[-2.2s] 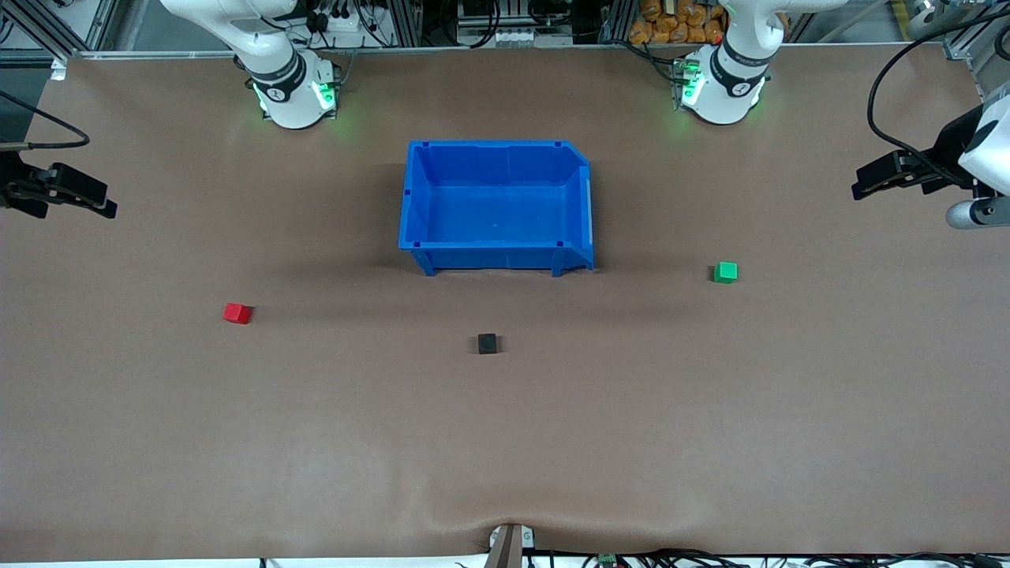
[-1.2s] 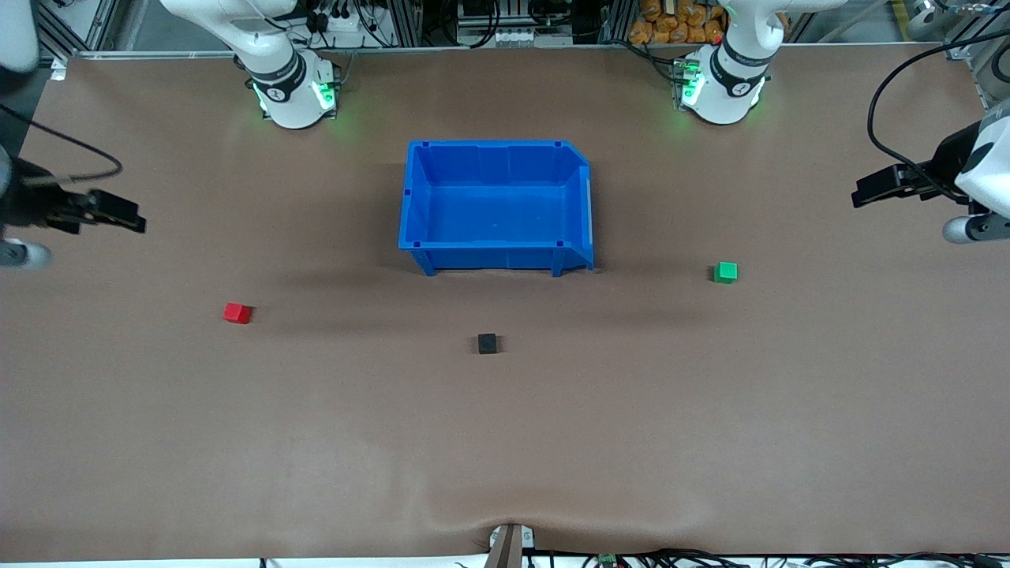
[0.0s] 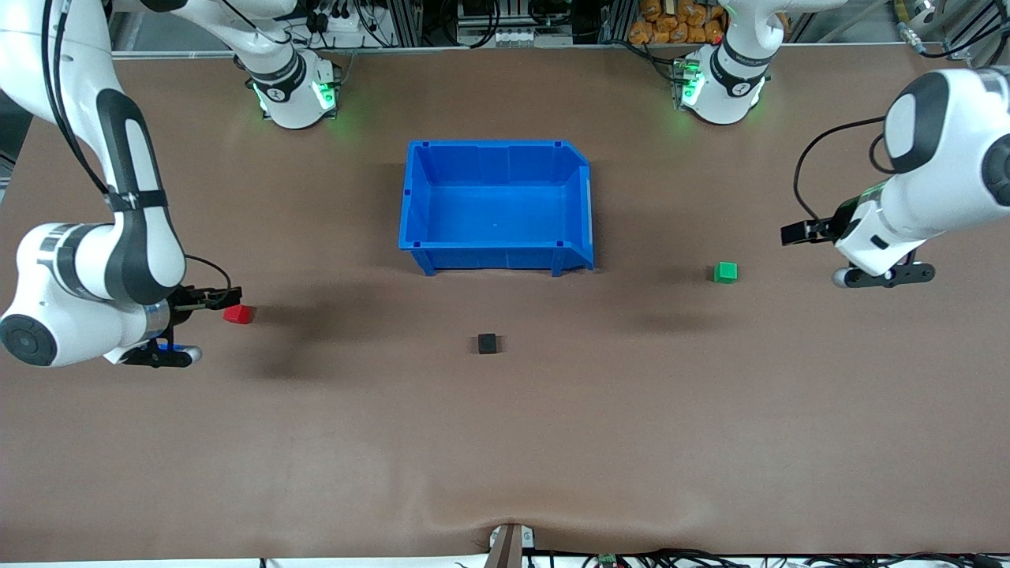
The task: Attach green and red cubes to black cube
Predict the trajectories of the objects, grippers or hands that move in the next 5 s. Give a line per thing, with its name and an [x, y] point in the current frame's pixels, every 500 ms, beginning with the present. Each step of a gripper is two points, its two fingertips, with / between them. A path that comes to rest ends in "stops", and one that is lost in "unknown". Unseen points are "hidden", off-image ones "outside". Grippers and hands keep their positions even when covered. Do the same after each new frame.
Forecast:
red cube: [237, 314] [237, 314] [237, 314] [237, 314] [237, 314] [236, 315] [226, 326] [214, 338] [196, 353] [178, 367] [192, 370]
green cube: [726, 271] [726, 271] [726, 271] [726, 271] [726, 271] [726, 271] [726, 271] [729, 272] [740, 274] stops
robot's left gripper: [787, 245]/[838, 241] [764, 260]/[812, 256] [747, 272]/[792, 270] [722, 285]/[765, 284] [713, 287]/[753, 285] [703, 286]/[741, 283] [707, 283]/[740, 283] [717, 281]/[745, 283] [721, 282]/[739, 283] [737, 288]/[755, 288] [750, 286]/[768, 282]
robot's right gripper: [195, 290]/[238, 291] [205, 312]/[244, 314] [209, 312]/[248, 315] [212, 312]/[251, 314] [217, 308]/[253, 310] [229, 310]/[245, 311] [221, 321]/[238, 320] [199, 339]/[216, 331] [177, 362]/[193, 348] [158, 383]/[171, 365] [177, 379]/[185, 358]

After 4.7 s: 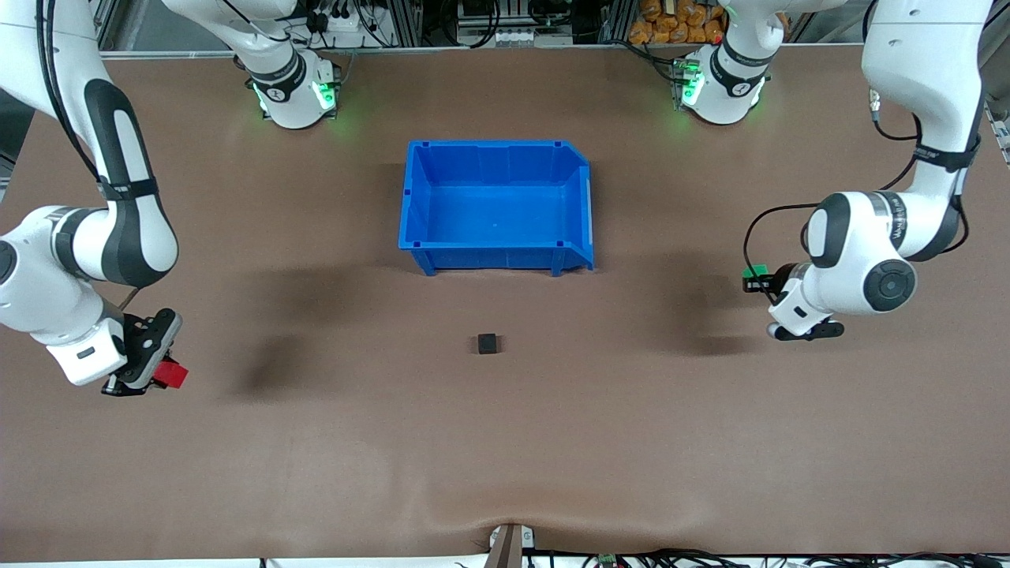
red cube: [170, 374] [209, 367] [286, 369] [359, 370] hidden hidden hidden hidden hidden hidden [469, 341]
green cube: [754, 276] [735, 277] [710, 288] [684, 306] [659, 323] [634, 340] [611, 345] [582, 343] [553, 341] [535, 342] [517, 344]
robot's left gripper: [749, 286]/[767, 285] [734, 288]/[751, 282] [711, 298]/[724, 288] [681, 316]/[693, 303] [665, 337]/[675, 322] [637, 351]/[644, 335] [615, 357]/[620, 340] [586, 353]/[589, 336] [555, 350]/[557, 332] [534, 356]/[534, 339] [520, 350]/[518, 333]
robot's right gripper: [161, 385]/[171, 366] [195, 378]/[200, 356] [283, 380]/[283, 360] [357, 383]/[353, 364] [416, 363]/[412, 345] [444, 356]/[442, 339] [460, 355]/[458, 338] [465, 352]/[464, 335] [468, 365]/[466, 327] [407, 392]/[415, 347] [305, 405]/[330, 358]

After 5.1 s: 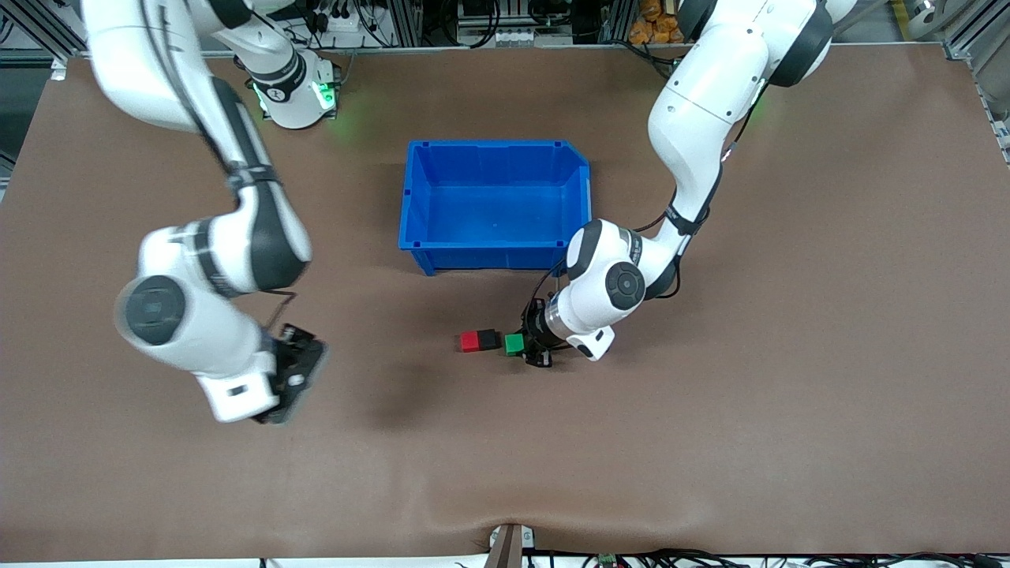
robot's left gripper: [519, 350]/[517, 332] [516, 347]/[514, 329] [513, 343]/[511, 326] [512, 343]/[511, 326] [512, 337]/[512, 320] [516, 340]/[518, 313] [541, 358]/[548, 315] [617, 359]/[627, 309] [700, 333]/[719, 284] [777, 293]/[813, 251] [797, 265]/[846, 235]
robot's right gripper: [283, 407]/[311, 359] [179, 380]/[218, 333] [141, 358]/[185, 317] [150, 322]/[196, 292] [102, 300]/[157, 277] [62, 250]/[121, 237] [55, 221]/[111, 224] [37, 211]/[95, 218] [45, 211]/[106, 218] stops

